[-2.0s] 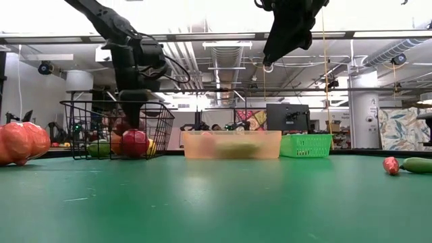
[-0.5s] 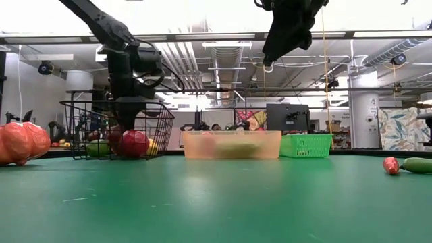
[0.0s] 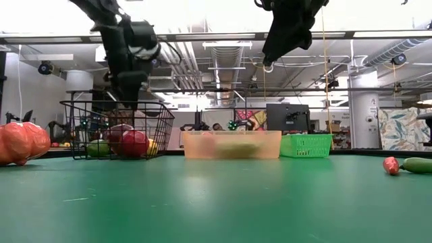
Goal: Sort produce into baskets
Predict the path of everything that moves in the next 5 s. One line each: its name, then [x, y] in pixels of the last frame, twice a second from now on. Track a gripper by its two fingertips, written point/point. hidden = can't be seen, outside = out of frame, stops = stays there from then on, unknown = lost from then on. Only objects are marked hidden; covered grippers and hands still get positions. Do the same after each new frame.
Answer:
red chili pepper: [391, 165] [391, 165] [391, 165] [391, 165] [391, 165] [392, 165] [394, 164] [395, 164] [394, 164] [369, 151] [331, 129]
robot's left gripper: [128, 105]/[135, 108] [140, 69]/[149, 67] [131, 28]/[136, 16] [128, 27]/[130, 11] [129, 27]/[132, 11] [129, 26]/[133, 9] [131, 25]/[134, 7] [136, 19]/outside [143, 32]/[149, 16] [143, 32]/[149, 16] [143, 35]/[143, 21]
robot's right gripper: [265, 54]/[269, 61] [289, 55]/[293, 64] [339, 56]/[330, 65] [396, 96]/[370, 100] [416, 147]/[382, 142] [429, 176]/[394, 167] [406, 168]/[387, 163] [411, 139]/[390, 136] [402, 167]/[383, 162] [387, 165]/[386, 165] [277, 98]/[277, 98]

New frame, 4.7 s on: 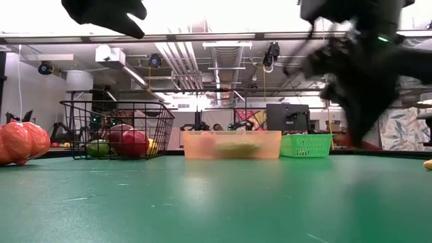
red chili pepper: [352, 142] [317, 120] [294, 108] [287, 108] [274, 95] [272, 73] [296, 97] [298, 99] hidden hidden hidden
robot's left gripper: [141, 35]/[144, 17] [143, 32]/[144, 16] [142, 35]/[143, 18] [142, 36]/[144, 18] [139, 44]/[140, 28] [140, 43]/[143, 28] [142, 41]/[146, 28] [142, 41]/[147, 29] [143, 40]/[149, 28] [141, 45]/[147, 30] [94, 73]/[91, 45]
robot's right gripper: [359, 148]/[358, 147] [270, 88]/[270, 88] [291, 108]/[291, 108] [298, 123]/[298, 123] [266, 93]/[266, 93] [271, 74]/[271, 74] [293, 99]/[294, 99] [298, 104]/[298, 104] [305, 131]/[308, 131] [297, 118]/[305, 118] [279, 95]/[288, 97]

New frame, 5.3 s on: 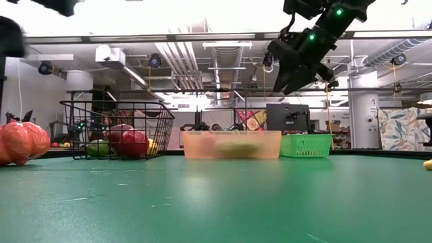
robot's right gripper: [276, 93]/[284, 95] [274, 91]/[282, 94] [273, 91]/[282, 93] [272, 90]/[281, 93] [272, 90]/[281, 93] [272, 90]/[281, 93] [273, 91]/[282, 94] [275, 95]/[284, 97] [275, 95]/[284, 97] [258, 75]/[265, 79] [247, 55]/[253, 60]

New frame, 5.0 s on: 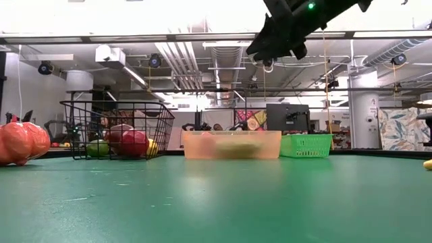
robot's left gripper: outside outside outside outside outside outside [159, 12]/outside [156, 28]/[155, 2] stops
robot's right gripper: [247, 55]/[253, 60] [230, 11]/[230, 21] outside/[185, 6] outside/[160, 12] outside/[159, 4] [158, 3]/[159, 5] [194, 59]/[194, 60] [267, 108]/[268, 108] [299, 125]/[301, 124] [295, 123]/[303, 121] [278, 83]/[287, 85]

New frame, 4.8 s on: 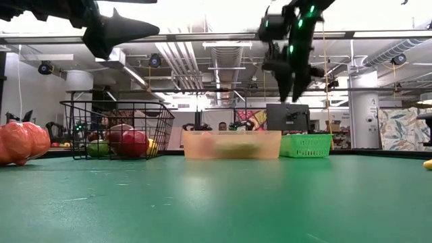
yellow mango: hidden hidden hidden hidden hidden hidden hidden hidden hidden [245, 33] [215, 24]
robot's left gripper: [157, 27]/outside [157, 27]/outside [157, 27]/outside [158, 23]/outside outside outside outside outside outside outside outside
robot's right gripper: [285, 104]/[294, 104] [276, 64]/[284, 69] [296, 60]/[301, 69] [379, 78]/[385, 81] outside outside outside outside outside [206, 29]/[210, 37] [183, 9]/[187, 20]

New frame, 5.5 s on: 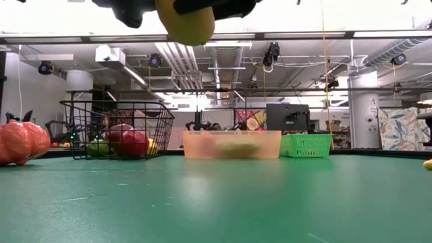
yellow mango: [185, 15] [153, 37] [133, 54] [118, 89] [115, 104] [116, 117] [113, 130] [109, 143] stops
robot's left gripper: outside [160, 24]/[160, 20] [140, 39]/[142, 37] [125, 81]/[129, 81] [119, 97]/[124, 97] [123, 106]/[129, 105] [117, 114]/[124, 114] [117, 109]/[126, 109] [133, 63]/[138, 54] [106, 41]/[103, 21] [27, 81]/[27, 74]
robot's right gripper: [181, 7]/[186, 20] [184, 5]/[193, 18] [194, 35]/[205, 41] [213, 56]/[223, 61] [212, 56]/[223, 61] [212, 58]/[223, 63] [212, 58]/[223, 63] [212, 58]/[223, 63] [212, 57]/[223, 63] [226, 47]/[232, 63] [230, 42]/[234, 59]

